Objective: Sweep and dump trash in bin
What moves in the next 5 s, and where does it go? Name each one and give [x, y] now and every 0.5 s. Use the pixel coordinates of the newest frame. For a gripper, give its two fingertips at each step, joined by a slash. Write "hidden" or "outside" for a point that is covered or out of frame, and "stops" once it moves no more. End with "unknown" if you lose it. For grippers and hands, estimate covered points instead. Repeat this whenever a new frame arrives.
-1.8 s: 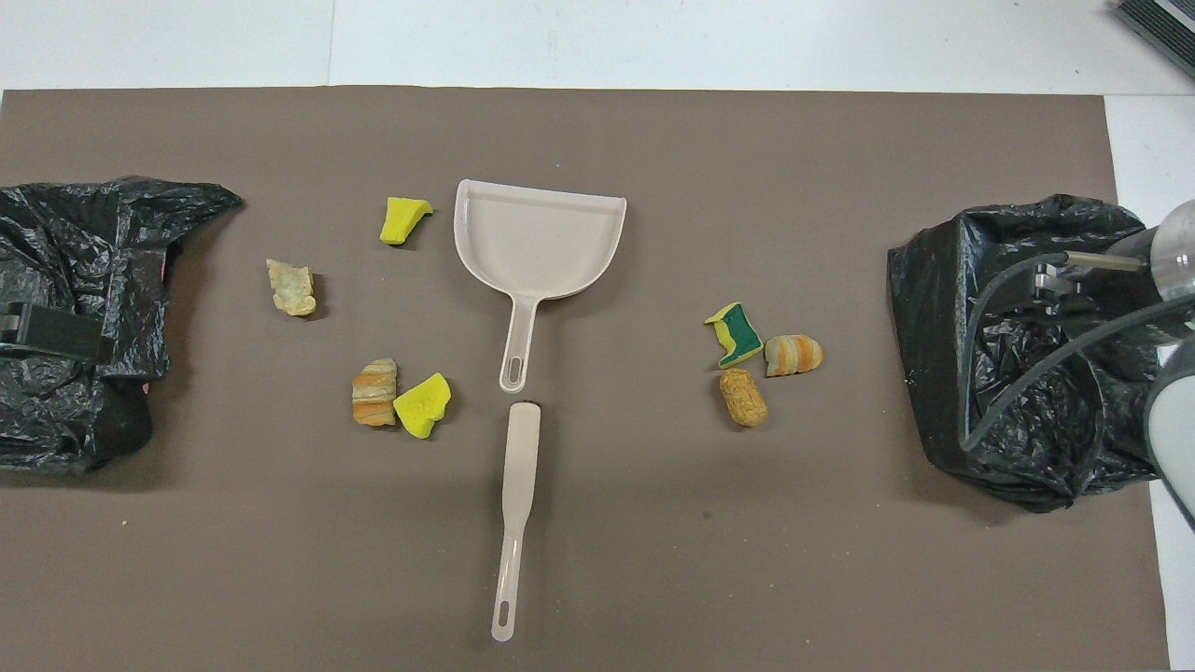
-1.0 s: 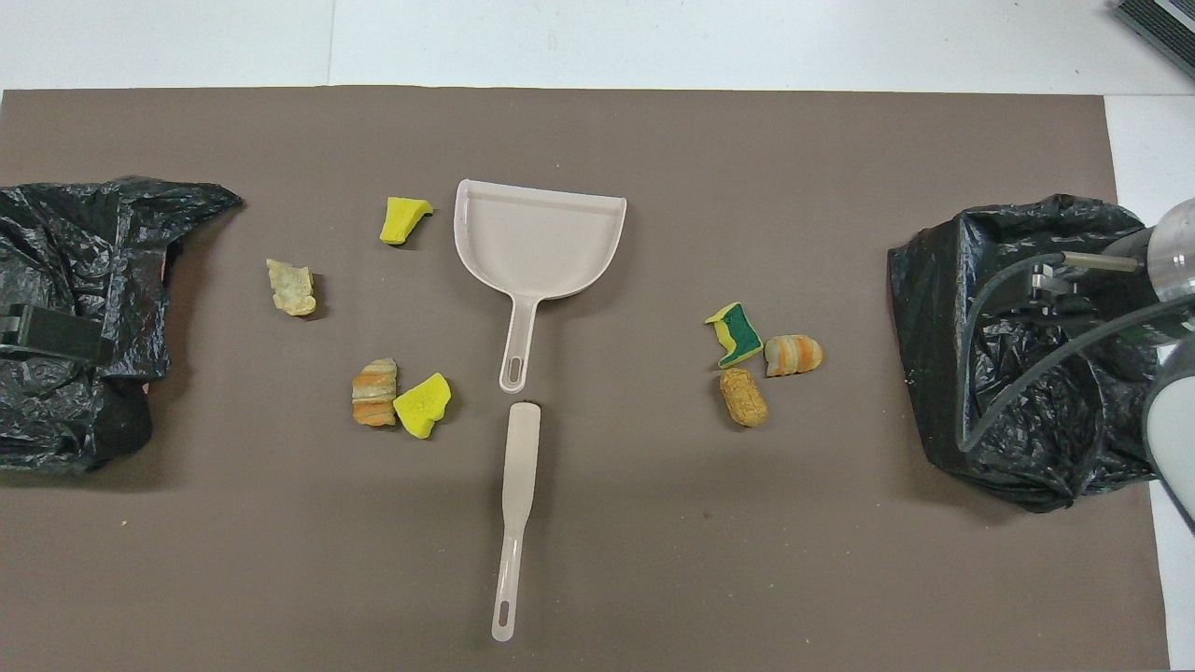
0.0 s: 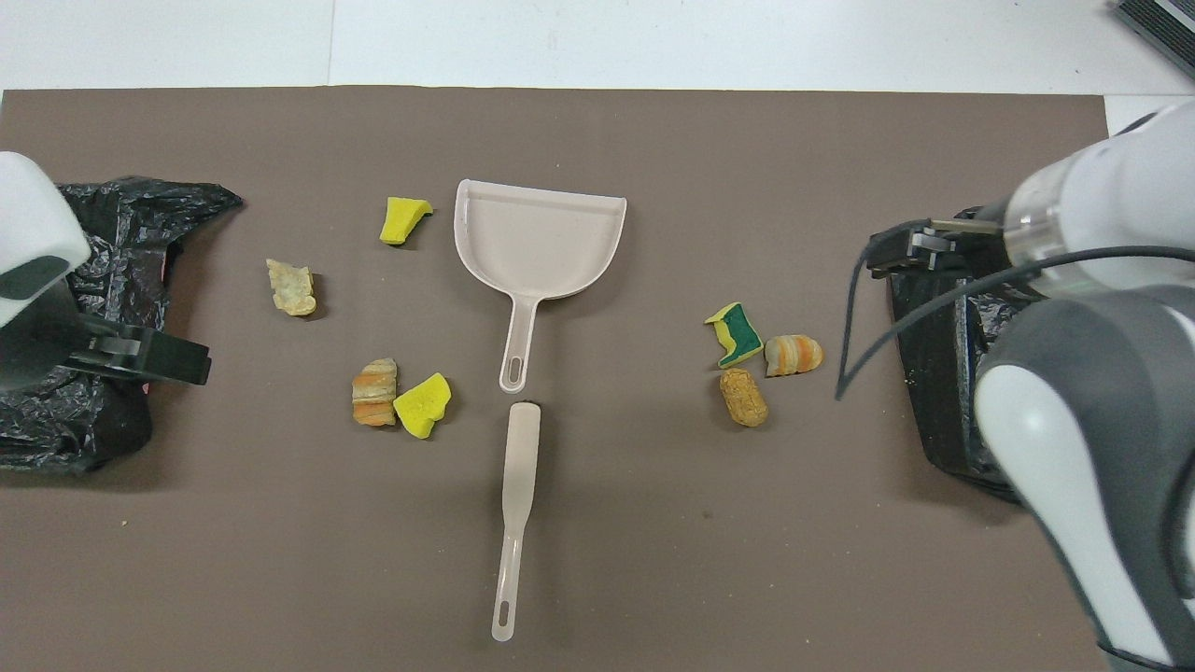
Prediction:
beige dustpan: [538, 258] [538, 258] [538, 258] [538, 258] [538, 258] [538, 258] [534, 256] [531, 246] [544, 224] [555, 222] [569, 252]
beige hand brush: [515, 513] [515, 513] [515, 513] [515, 513] hidden hidden hidden hidden [467, 508] [398, 457] [295, 394]
robot's left gripper: [198, 369]/[89, 354] [359, 455]/[253, 438] [490, 522]/[403, 509] [542, 570]/[468, 556] [553, 575]/[484, 562] [526, 565]/[506, 561] [524, 563]/[504, 560] [519, 567]/[500, 564] [489, 565]/[469, 562] [404, 516]/[382, 513] [291, 446]/[268, 442]
robot's right gripper: [972, 281]/[877, 267] [803, 267]/[720, 255] [663, 258]/[588, 246] [570, 296]/[497, 291] [548, 326]/[476, 322] [556, 357]/[494, 356] [537, 337]/[505, 337] [537, 327]/[512, 326] [583, 296]/[559, 304] [632, 261]/[616, 279] [665, 268]/[657, 290]

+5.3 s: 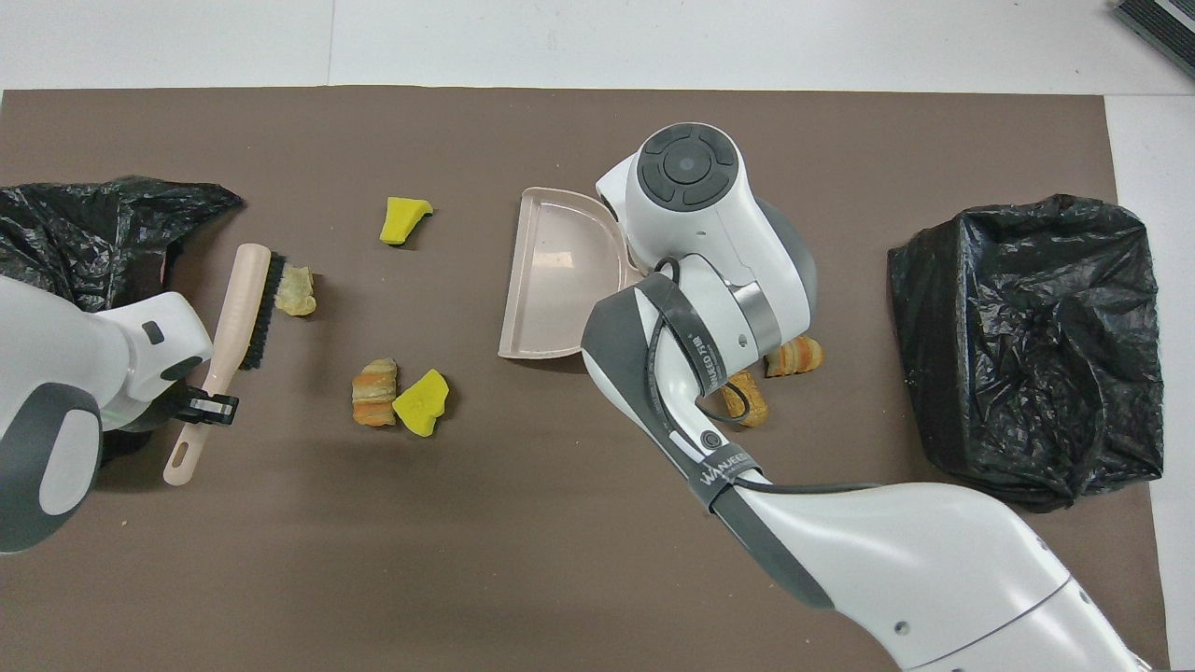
beige dustpan: [579, 278] [570, 307] [563, 313] stops
beige hand brush: [226, 355] [221, 329] [298, 320] [371, 352] [378, 335] [367, 326] [359, 328] [371, 352] [310, 375] [299, 426] [380, 448]
small yellow sponge piece: [405, 220] [405, 220] [405, 220] [408, 223] [409, 224] [422, 232] [441, 244] [452, 256] stops
larger yellow sponge piece: [422, 403] [422, 403] [422, 403] [423, 405] [427, 408] [428, 409] [428, 409] [428, 409] [428, 409] [428, 409] [448, 403]
pale bread piece: [289, 287] [284, 287] [348, 291] [427, 325] [458, 348] [463, 353] stops
striped croissant chunk: [375, 392] [375, 392] [375, 392] [378, 400] [382, 406] [383, 407] [383, 407] [383, 407] [383, 407] [384, 406] [407, 387]
robot's left gripper: [218, 413]/[196, 409] [216, 383]/[195, 381] [295, 369]/[276, 366] [365, 399]/[347, 392] [380, 399]/[361, 391] [316, 337]/[296, 331] [342, 377]/[323, 369] [370, 411]/[352, 400] [288, 408]/[266, 403] [298, 478]/[274, 485] [420, 496]/[402, 508]
robot's right gripper: [668, 272]/[665, 296] [662, 291]/[661, 314] stops

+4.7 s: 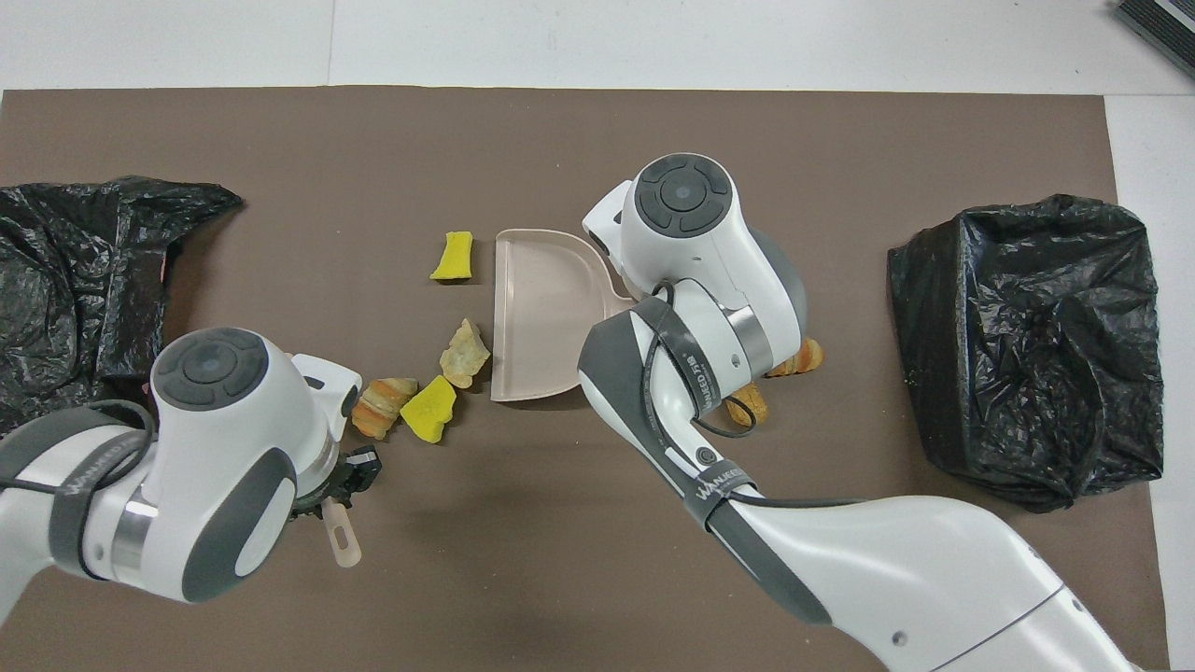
beige dustpan: [562, 315] [558, 314] [558, 314] [558, 314] [558, 314] [558, 314] [558, 314] [558, 314] [558, 307] [643, 245] [800, 212]
beige hand brush: [319, 459] [433, 438] [491, 362] [483, 335] [385, 310] [403, 335] [493, 387] [462, 361] [417, 343] [449, 398] [505, 469]
small yellow sponge piece: [454, 258] [454, 258] [454, 258] [454, 258] [454, 258] [454, 258] [555, 272] [556, 271] [558, 263] [650, 203] [807, 171]
larger yellow sponge piece: [428, 409] [465, 398] [537, 344] [551, 349] [551, 349] [551, 349] [568, 356] [568, 357] [569, 350] [656, 301] [808, 277]
pale bread piece: [463, 353] [476, 351] [511, 297] [510, 302] [510, 302] [510, 302] [576, 309] [578, 308] [580, 300] [671, 247] [827, 219]
striped croissant chunk: [385, 405] [426, 371] hidden hidden [465, 314] [465, 314] [533, 331] [532, 334] [533, 328] [613, 271] [760, 240]
robot's left gripper: [340, 497]/[319, 507] [476, 473]/[459, 486] [540, 396]/[523, 407] [517, 377]/[498, 386] [406, 357]/[386, 363] [410, 386]/[390, 385] [494, 430]/[475, 425] [470, 415]/[450, 412] [424, 395]/[402, 396] [457, 432]/[436, 435] [537, 537]/[517, 538]
robot's right gripper: [655, 297]/[655, 321] [653, 296]/[653, 319] [652, 296]/[652, 319] [652, 296]/[652, 319] [651, 295]/[651, 319] [651, 295]/[651, 319] [651, 296]/[651, 319] [651, 296]/[651, 319] [651, 290]/[651, 314] [739, 244]/[736, 270] [938, 210]/[931, 238]

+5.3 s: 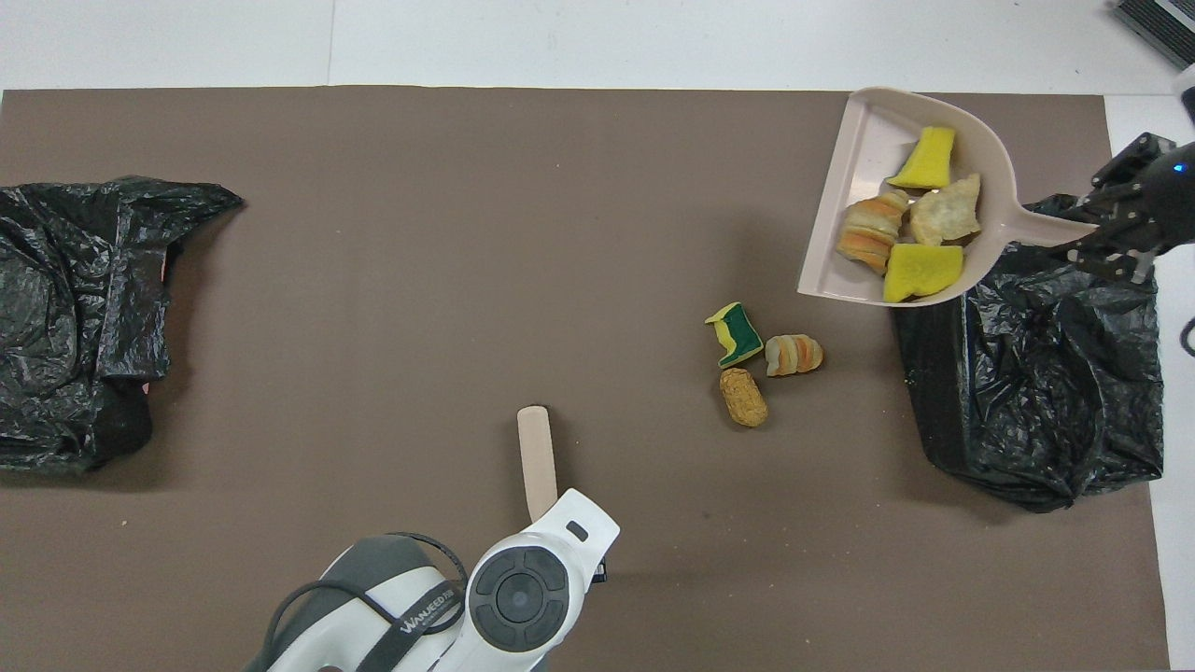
beige dustpan: [921, 202] [1065, 256] [1138, 329] [1143, 364] [1136, 360] [1152, 338] [1178, 328] [1193, 322] [1181, 308] [1143, 282] [991, 218]
small yellow sponge piece: [924, 161] [1056, 208] [1129, 280] [1113, 310] [1036, 314] [1007, 307] [1001, 304] [1001, 304] [1001, 304] [1001, 304] hidden
larger yellow sponge piece: [922, 271] [1063, 322] [1149, 390] [1168, 412] [1148, 402] [1145, 385] [1135, 379] [1097, 371] [1077, 366] stops
pale bread piece: [945, 211] [1083, 260] [1162, 330] [1161, 347] [1096, 352] [1043, 335] [1027, 329] stops
striped croissant chunk: [872, 230] [1008, 284] [1090, 355] [1103, 386] [1055, 393] stops
robot's left gripper: [560, 567]/[540, 569] [555, 504]/[492, 516] [423, 373]/[349, 387] [259, 328]/[175, 337] [178, 329]/[78, 331] [156, 332]/[55, 332] [151, 332]/[49, 332] [148, 332]/[46, 332] [166, 340]/[62, 330] [121, 343]/[17, 329] [128, 350]/[25, 335]
robot's right gripper: [1064, 224]/[1058, 252] outside outside outside outside outside outside outside outside outside [1158, 257]/[1136, 287]

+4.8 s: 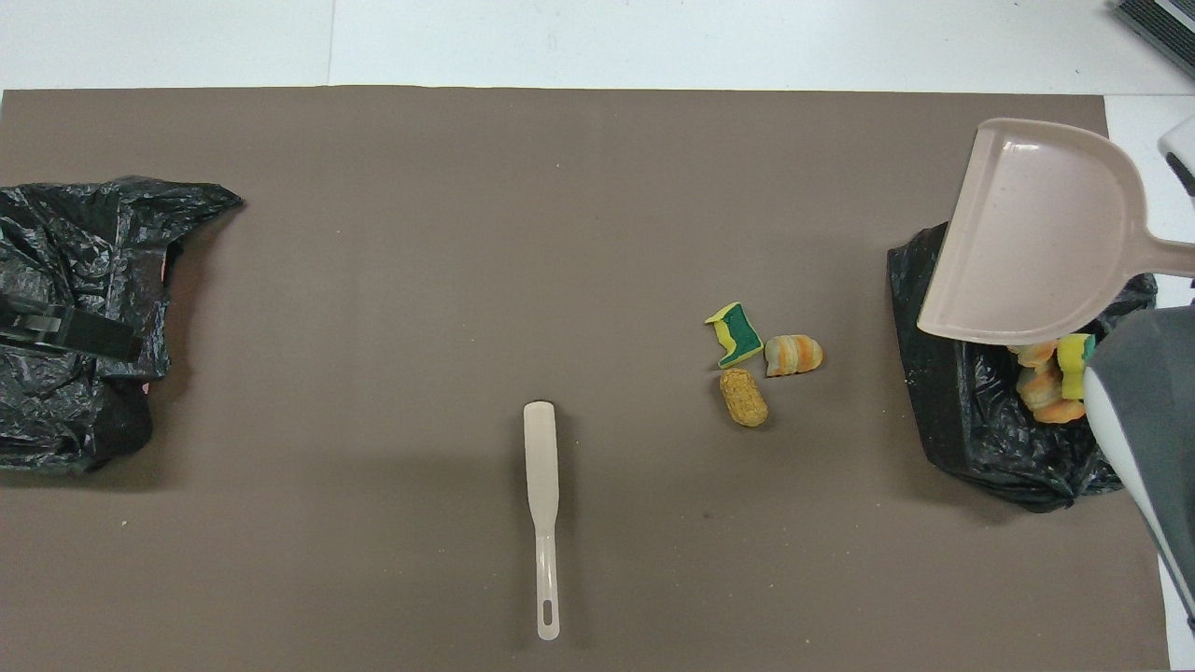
beige dustpan: [1055, 235] [889, 190] [737, 201] [617, 225] [574, 240] [560, 245] [566, 245] stops
robot's left gripper: [127, 348]/[25, 333] [130, 353]/[27, 338] [133, 355]/[30, 340] [134, 355]/[32, 340] [136, 356]/[34, 341] [137, 356]/[36, 341] [152, 359]/[51, 343] [221, 329]/[124, 316] [355, 291]/[267, 287] [487, 268]/[412, 279] [582, 283]/[516, 298]
robot's right gripper: outside [988, 269]/[960, 290] [778, 287]/[750, 294] [641, 304]/[614, 306] [585, 315]/[560, 316] [578, 318]/[554, 319] [582, 312]/[557, 313] [602, 295]/[554, 292] [652, 299]/[580, 293] [627, 458]/[545, 458] [621, 525]/[544, 528]

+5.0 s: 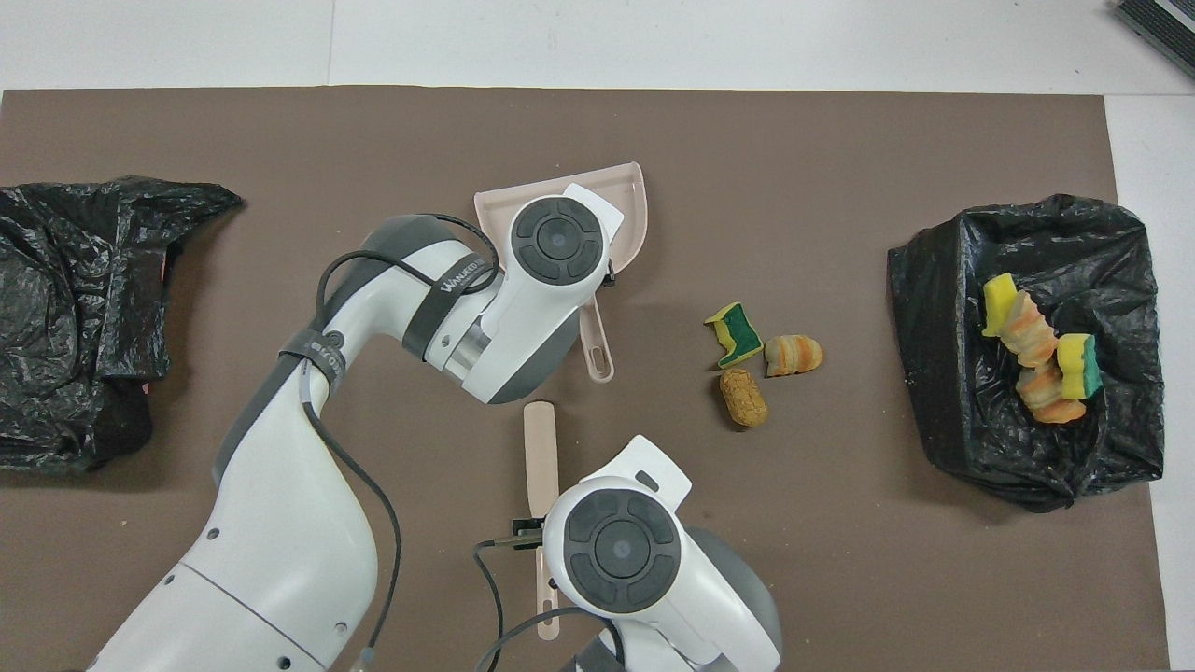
beige dustpan: [571, 245] [576, 247] [576, 249] [572, 250] [550, 232] [549, 233] [535, 241] [527, 267] [525, 301] [543, 326] [573, 351]
beige hand brush: [543, 513] [543, 513] [546, 513] [552, 513] [570, 502] [660, 475] [783, 433] [834, 410] [841, 401] [787, 398] [673, 410]
green and yellow sponge piece: [734, 334] [734, 334] [734, 334] [734, 334] [734, 334] [734, 334] [734, 334] [734, 334] [733, 334] [705, 327] [603, 320]
striped croissant tip: [794, 355] [794, 355] [794, 355] [794, 355] [794, 355] [794, 355] [794, 355] [794, 355] [793, 355] [746, 357] [637, 380]
small brown bread roll: [743, 396] [743, 396] [743, 396] [743, 396] [743, 396] [743, 396] [743, 396] [743, 396] [743, 396] [730, 403] [656, 447]
robot's left gripper: [585, 284]/[520, 299] [593, 279]/[528, 294] [625, 287]/[561, 310] [612, 319]/[587, 329] [575, 306]/[552, 310] [519, 302]/[497, 296] [469, 312]/[450, 299] [449, 331]/[432, 314] [435, 348]/[424, 327] [442, 349]/[438, 326] [479, 378]/[476, 355]
robot's right gripper: [620, 526]/[543, 529] [585, 556]/[514, 557] [580, 566]/[529, 568] [565, 566]/[545, 567] [572, 566]/[551, 566] [667, 536]/[645, 533] [789, 494]/[766, 489] [874, 462]/[851, 460] [850, 450]/[829, 448] [799, 444]/[779, 443] [690, 456]/[670, 457]

